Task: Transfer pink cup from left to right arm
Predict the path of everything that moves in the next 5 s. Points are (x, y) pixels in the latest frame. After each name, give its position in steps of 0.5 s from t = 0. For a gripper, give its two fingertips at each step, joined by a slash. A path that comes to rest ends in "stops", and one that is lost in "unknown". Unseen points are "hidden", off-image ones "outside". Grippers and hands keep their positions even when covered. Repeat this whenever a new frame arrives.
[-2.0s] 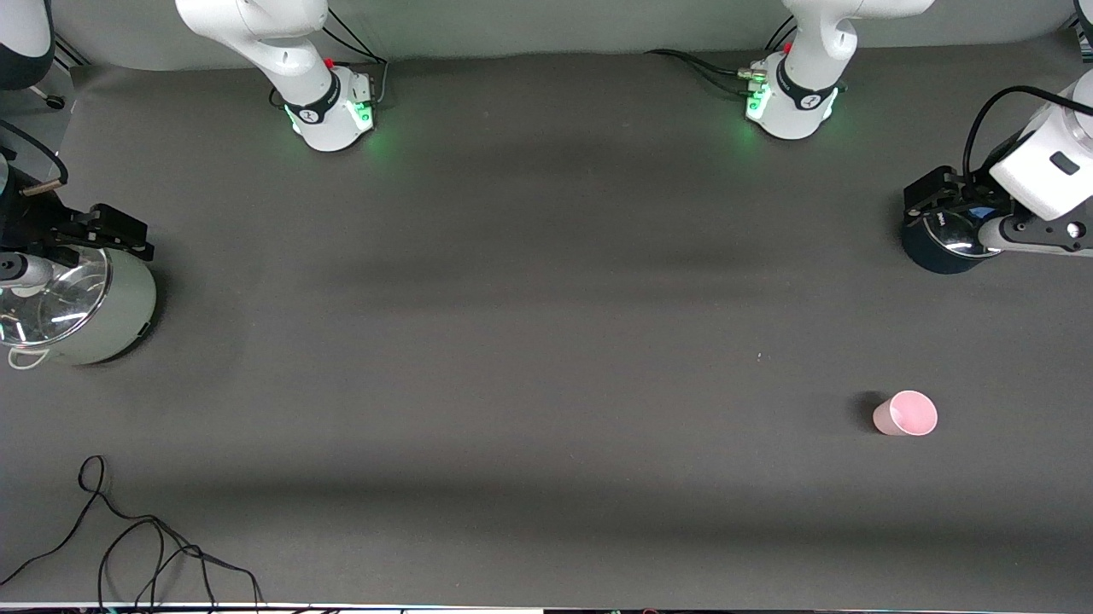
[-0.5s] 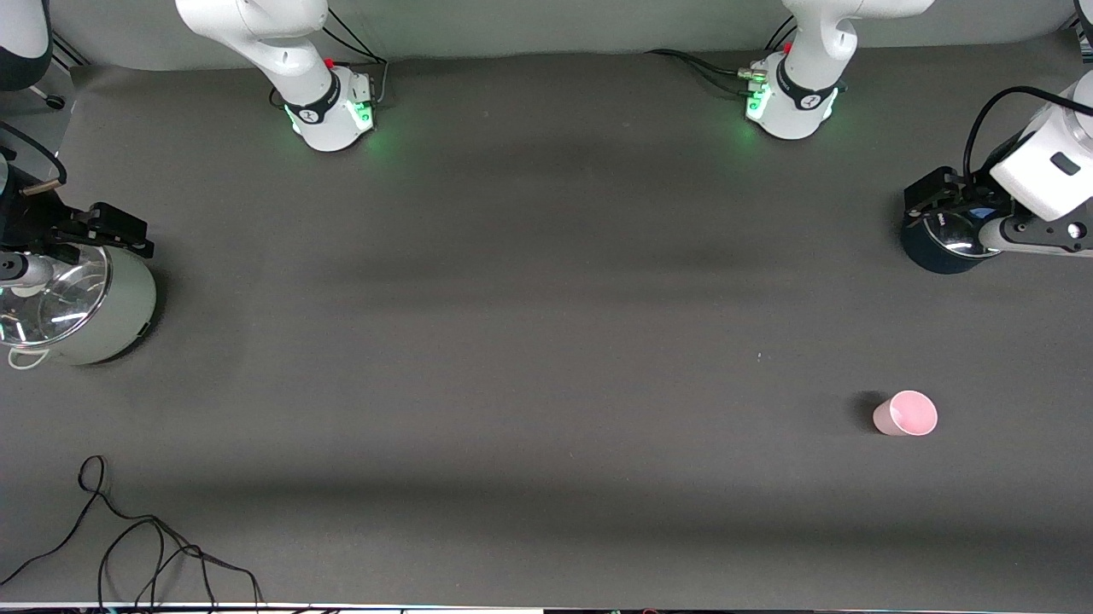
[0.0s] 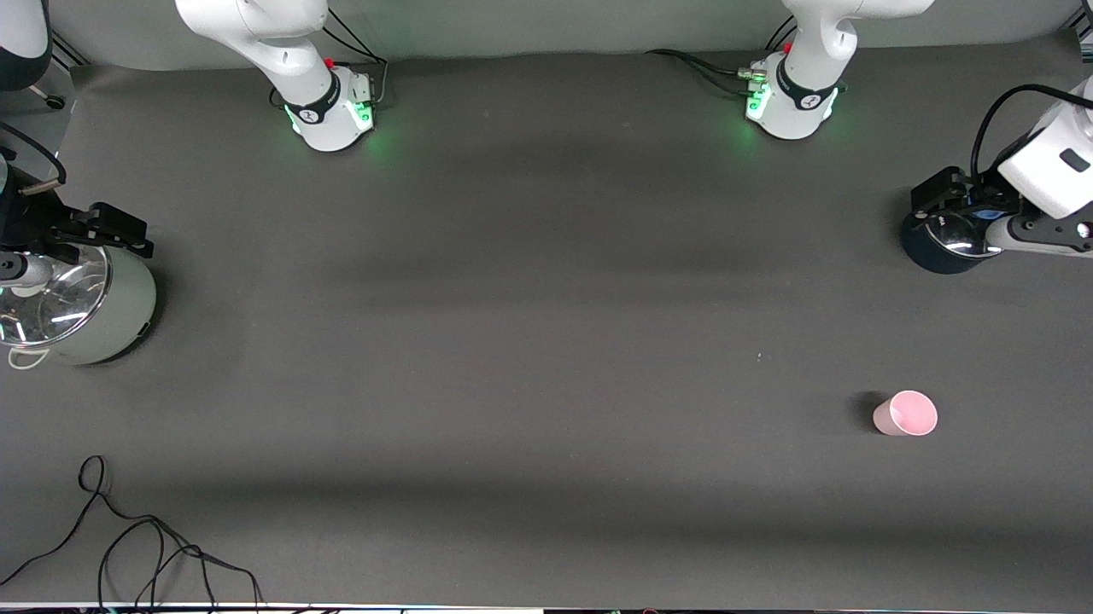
robot's left gripper: (915, 222)/(990, 229) (985, 248)/(1058, 281) (1026, 287)/(1069, 338) (998, 325)/(1023, 377) (968, 355)/(992, 403) (931, 363)/(954, 408) (917, 365)/(940, 408) (915, 369)/(941, 411) (906, 384)/(933, 427) (887, 394)/(914, 437) (877, 401)/(903, 445)

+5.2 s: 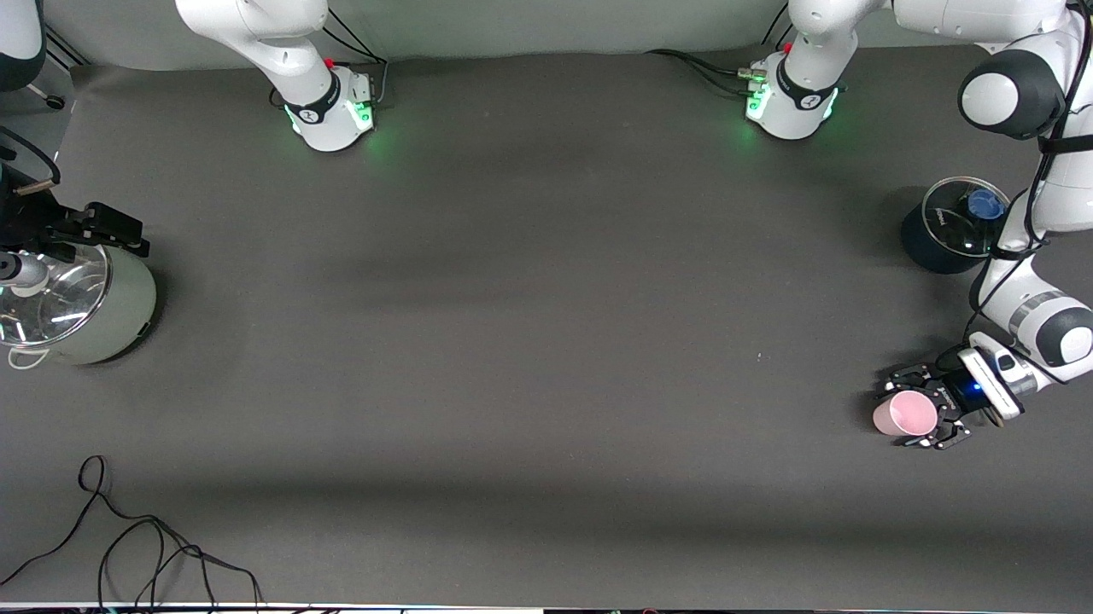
pink cup: (905, 413) (905, 416) (896, 434) (858, 472) (751, 447) (665, 370) (582, 289) (528, 238) stops
robot's left gripper: (878, 401)/(904, 444) (880, 409)/(898, 439) (870, 423)/(888, 455) (828, 458)/(849, 493) (723, 438)/(748, 474) (600, 341)/(626, 377) (522, 247)/(545, 283) stops
robot's right gripper: (75, 255)/(143, 251) (75, 255)/(143, 251) (75, 255)/(143, 251) (75, 255)/(144, 251) (75, 255)/(143, 251) (80, 253)/(146, 253) (122, 240)/(169, 259) (235, 196)/(268, 237) (406, 182)/(431, 235) (462, 201)/(484, 255) (495, 189)/(523, 239)

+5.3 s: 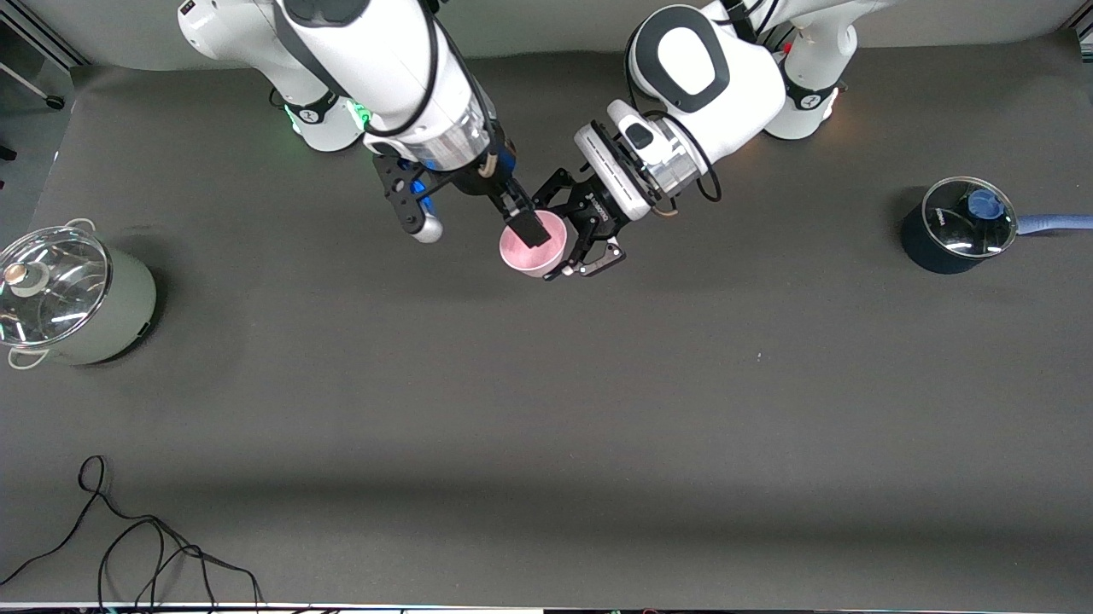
pink cup: (533, 244) (533, 244) (533, 244) (496, 246) (434, 248) (325, 279) (260, 310) (276, 329) (292, 348) (302, 360) (302, 360)
robot's left gripper: (520, 241)/(544, 277) (521, 242)/(545, 278) (522, 243)/(545, 278) (523, 238)/(555, 285) (529, 240)/(566, 292) (600, 306)/(644, 354) (650, 327)/(689, 377) (669, 321)/(702, 376) (723, 302)/(740, 359) (828, 268)/(838, 324) (905, 245)/(937, 292)
robot's right gripper: (512, 191)/(541, 240) (523, 207)/(541, 238) (530, 224)/(532, 229) (509, 229)/(511, 231) (439, 232)/(441, 234) (284, 261)/(286, 263) (237, 321)/(240, 322) (274, 352)/(276, 353) (287, 354)/(289, 354) (266, 354)/(293, 365) (210, 325)/(252, 342)

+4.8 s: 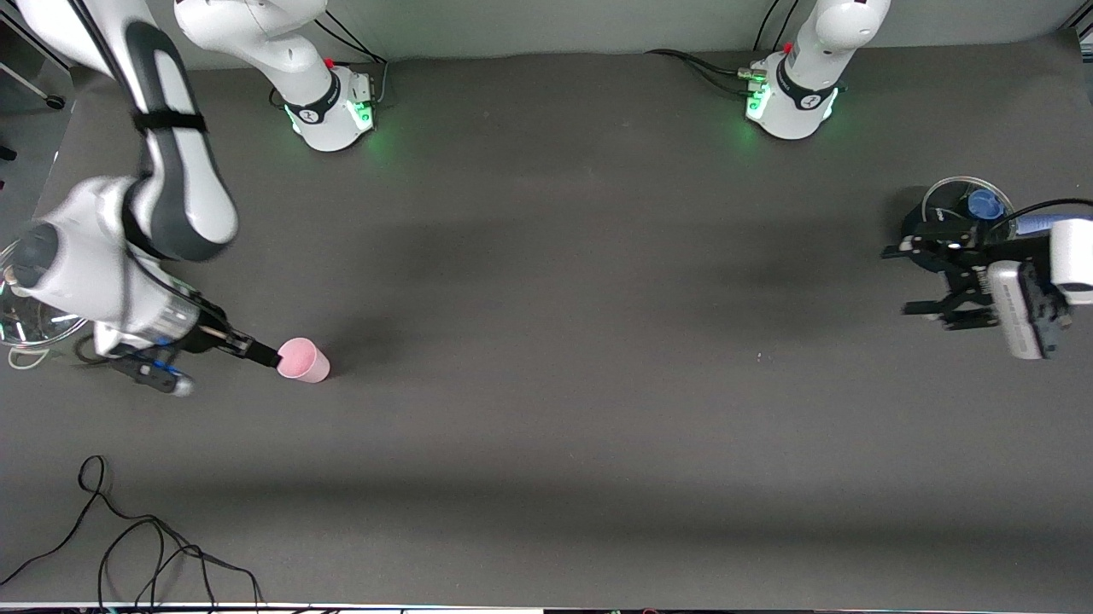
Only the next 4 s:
robot's left gripper: (879, 255)/(898, 306) (931, 237)/(977, 277) (967, 219)/(1035, 238) (985, 220)/(1062, 231) (974, 222)/(1054, 230) (967, 228)/(1048, 233) (950, 218)/(1031, 223) (927, 211)/(1005, 219) (931, 212)/(1008, 220)
robot's right gripper: (238, 345)/(277, 362) (159, 294)/(209, 309) (113, 251)/(168, 266) (117, 250)/(174, 265) (90, 256)/(156, 260) (63, 246)/(134, 250) (47, 235)/(119, 241) stops

